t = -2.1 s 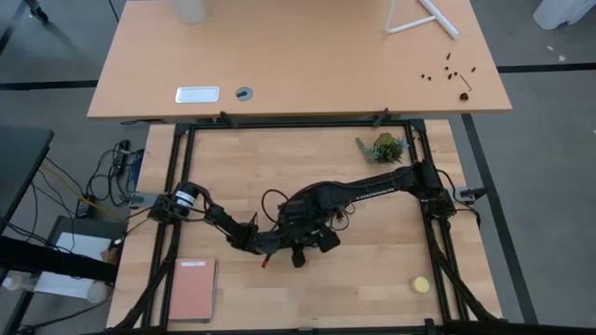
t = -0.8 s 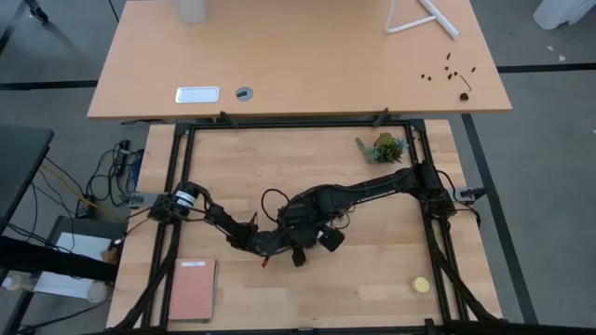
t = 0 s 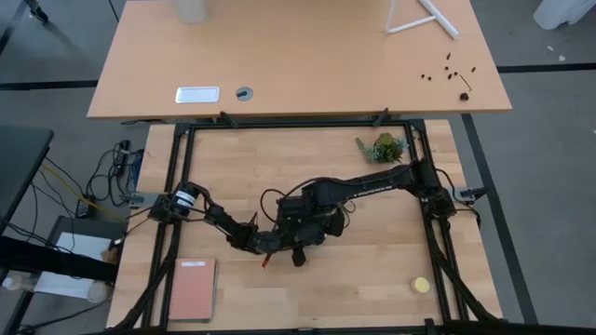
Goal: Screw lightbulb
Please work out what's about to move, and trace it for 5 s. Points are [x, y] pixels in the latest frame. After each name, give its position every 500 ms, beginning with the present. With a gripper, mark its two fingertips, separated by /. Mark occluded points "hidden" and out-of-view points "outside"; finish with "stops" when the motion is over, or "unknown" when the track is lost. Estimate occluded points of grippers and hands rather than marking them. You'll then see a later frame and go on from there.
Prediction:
robot's right gripper: [319, 232]/[296, 225] [317, 234]/[302, 228] [316, 234]/[303, 224] [310, 237]/[308, 221] [305, 238]/[310, 222] [311, 240]/[308, 218] [320, 238]/[299, 224] [319, 234]/[303, 228] [309, 237]/[303, 222] [304, 237]/[307, 219] [313, 236]/[297, 217]

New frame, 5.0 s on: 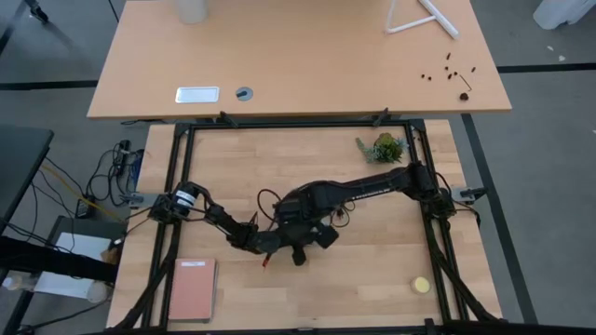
robot's right gripper: [313, 236]/[297, 217] [324, 229]/[305, 222] [318, 232]/[309, 220] [305, 234]/[308, 220] [309, 238]/[300, 215] [318, 233]/[302, 222] [311, 235]/[308, 219] [305, 233]/[308, 218] [303, 233]/[305, 212] stops

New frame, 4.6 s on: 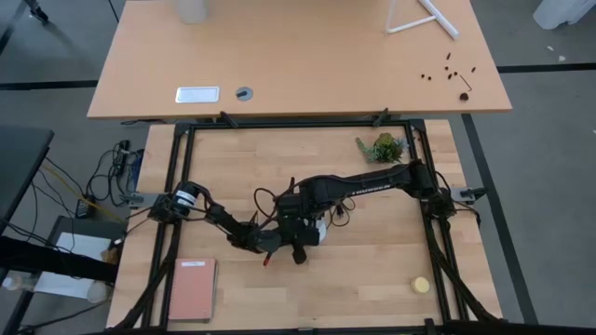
robot's left gripper: [313, 223]/[317, 233] [313, 223]/[317, 233] [312, 224]/[317, 238] [304, 230]/[306, 245] [297, 233]/[299, 248] [293, 237]/[296, 252] [296, 234]/[300, 249] [295, 231]/[299, 247] [302, 226]/[306, 241] [311, 220]/[312, 235] [311, 222]/[311, 234]
robot's right gripper: [306, 229]/[309, 208] [304, 230]/[307, 208] [297, 217]/[299, 193] [313, 220]/[315, 192] [329, 230]/[332, 204] [332, 230]/[336, 209] [337, 233]/[340, 213] [336, 229]/[340, 211] [331, 234]/[337, 218] [332, 224]/[340, 208] [338, 215]/[348, 200]

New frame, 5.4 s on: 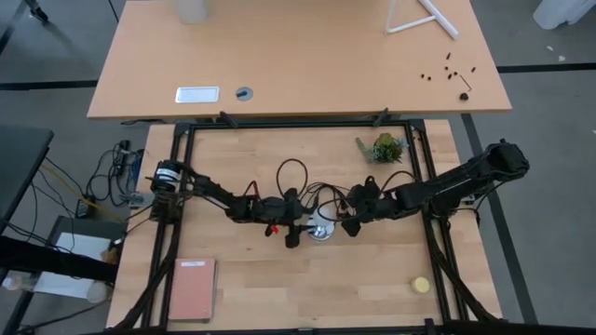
white lightbulb: [322, 216] [325, 213] [324, 209] [324, 205] [325, 203] hidden hidden hidden hidden hidden hidden
round silver lamp socket base: [320, 228] [322, 225] [322, 220] [321, 216] hidden [326, 212] stops
black lamp power cord: [329, 199] [331, 198] [331, 193] [330, 188] stops
robot's left gripper: [315, 213]/[316, 226] [322, 212]/[323, 226] [329, 210]/[330, 224] [325, 199]/[328, 209] [331, 198]/[335, 208] [331, 200]/[335, 210] [331, 202]/[336, 213] stops
robot's right gripper: [337, 215]/[347, 200] [336, 214]/[347, 199] [336, 212]/[346, 197] [336, 216]/[348, 201] [324, 212]/[339, 197] [320, 209]/[336, 197] [324, 207]/[339, 195] [326, 206]/[341, 194] [326, 210]/[341, 197] stops

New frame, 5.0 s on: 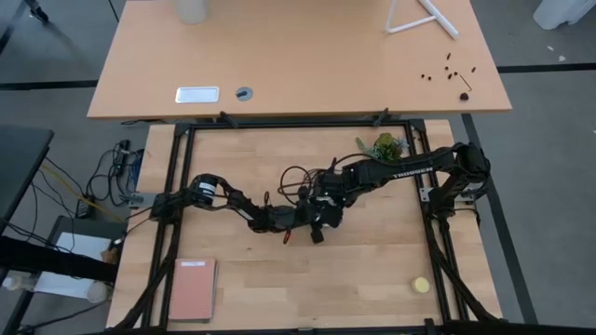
robot's right gripper: [329, 212]/[337, 200] [337, 217]/[329, 202] [336, 222]/[328, 202] [326, 217]/[337, 201] [324, 215]/[335, 205] [330, 217]/[331, 201] [335, 210]/[325, 196] [328, 223]/[331, 200] [322, 223]/[332, 207] [322, 220]/[329, 207] [332, 223]/[328, 208]

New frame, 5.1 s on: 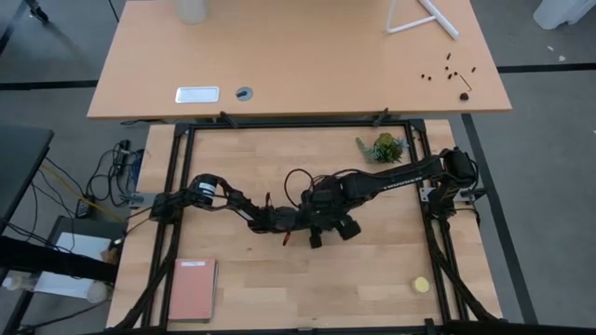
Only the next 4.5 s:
robot's right gripper: [334, 222]/[327, 209] [337, 217]/[323, 207] [322, 225]/[326, 202] [325, 216]/[341, 202] [326, 220]/[339, 207] [331, 219]/[333, 205] [337, 210]/[324, 200] [336, 223]/[334, 201] [325, 220]/[337, 202] [349, 211]/[360, 192]

